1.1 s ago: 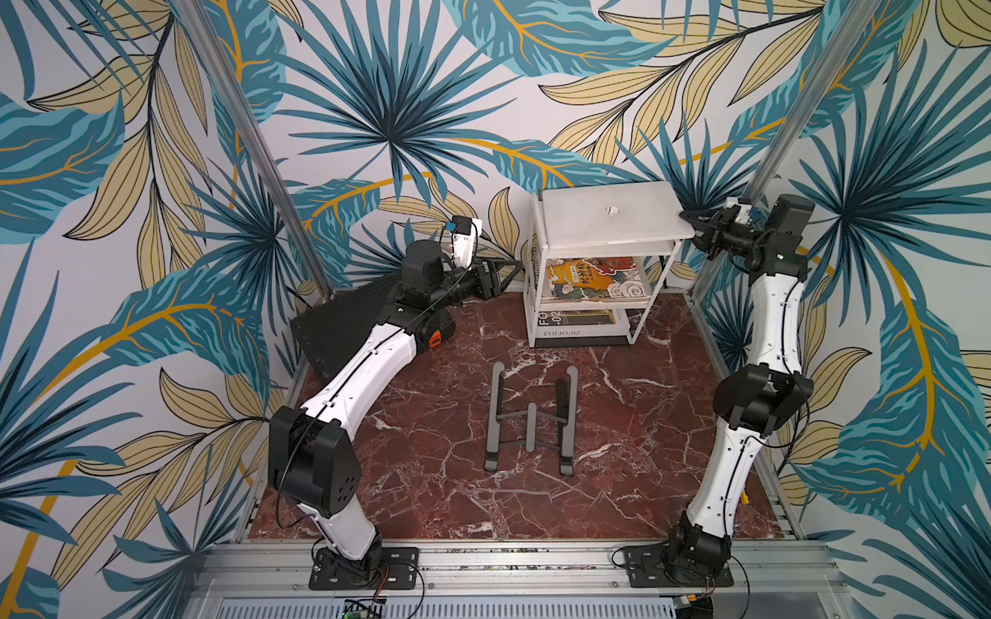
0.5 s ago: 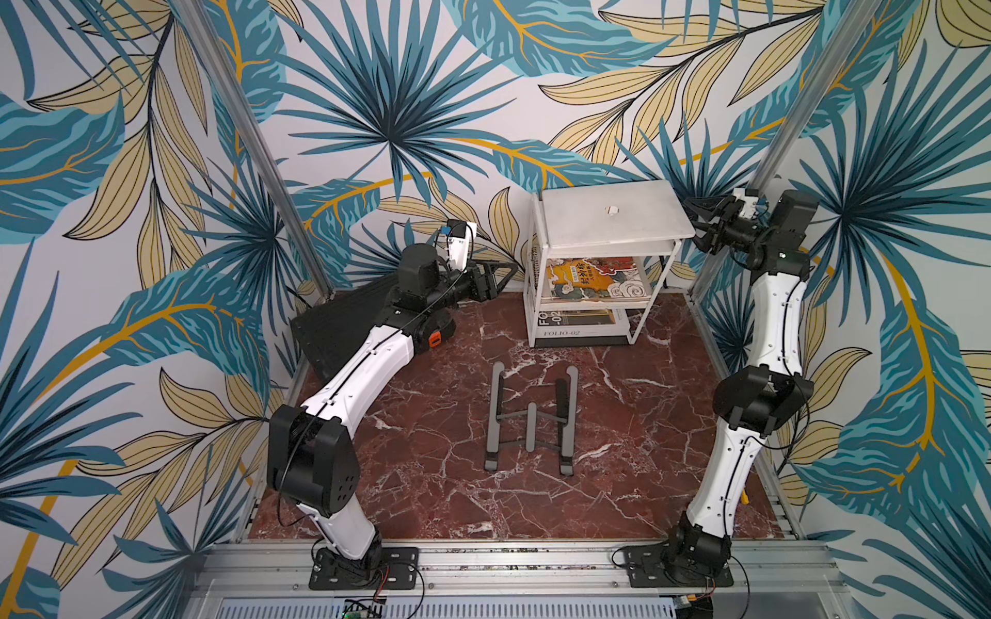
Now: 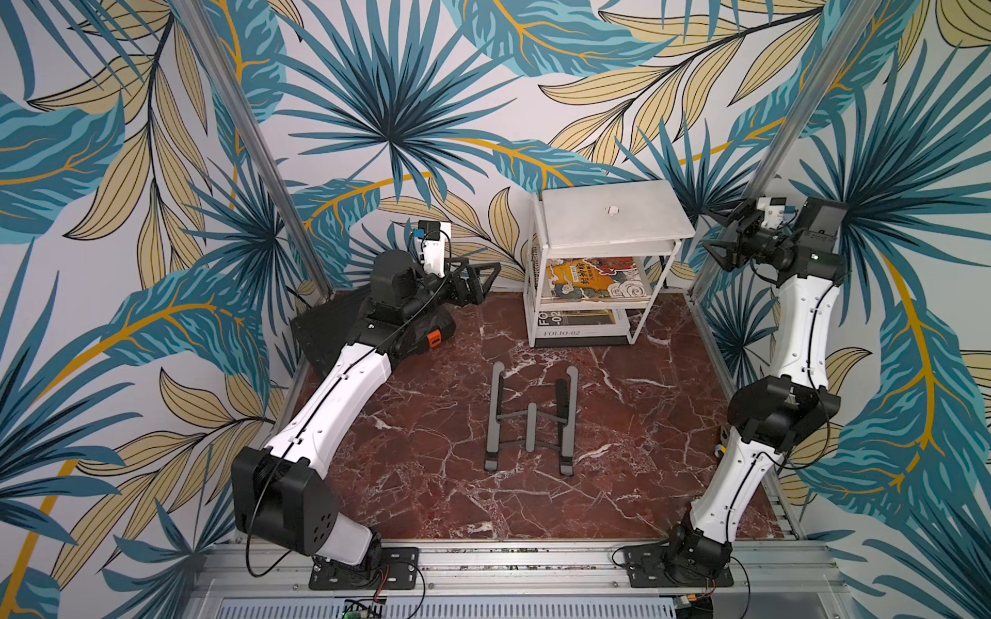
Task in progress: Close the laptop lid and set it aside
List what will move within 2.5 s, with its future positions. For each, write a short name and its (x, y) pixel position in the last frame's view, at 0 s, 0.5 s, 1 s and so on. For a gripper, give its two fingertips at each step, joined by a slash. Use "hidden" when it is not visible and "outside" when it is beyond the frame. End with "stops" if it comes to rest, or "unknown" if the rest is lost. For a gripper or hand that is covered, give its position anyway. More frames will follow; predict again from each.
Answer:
robot's left gripper: (468, 261)/(497, 266) (402, 289)/(446, 295) (364, 375)/(409, 373) (367, 385)/(408, 385) (369, 372)/(409, 371) (369, 367)/(409, 365)
robot's right gripper: (704, 208)/(704, 241) (702, 271)/(725, 297) (680, 366)/(716, 383) (680, 368)/(720, 381) (677, 369)/(718, 380) (651, 379)/(689, 386)

